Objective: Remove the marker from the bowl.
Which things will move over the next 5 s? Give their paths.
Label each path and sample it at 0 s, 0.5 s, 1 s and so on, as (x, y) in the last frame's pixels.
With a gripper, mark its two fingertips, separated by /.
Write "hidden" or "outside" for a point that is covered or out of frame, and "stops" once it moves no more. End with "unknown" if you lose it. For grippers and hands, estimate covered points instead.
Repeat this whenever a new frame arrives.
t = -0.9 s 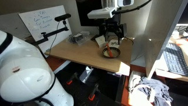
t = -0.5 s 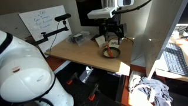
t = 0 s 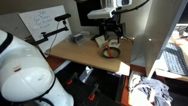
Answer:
orange marker: (109, 50) (109, 50) (109, 50) (109, 50) (109, 50) (109, 50) (111, 51) (112, 49) (105, 49) (98, 53) (96, 55)
gripper: (119, 43)/(107, 40) (118, 34)/(107, 36) (119, 40)/(110, 41) (115, 43)/(107, 45) (113, 47)/(105, 49) (112, 51)/(106, 51) (112, 51)/(110, 51) (112, 49)/(111, 49) (105, 47)/(104, 47) (98, 54)/(98, 54) (96, 55)/(96, 55)

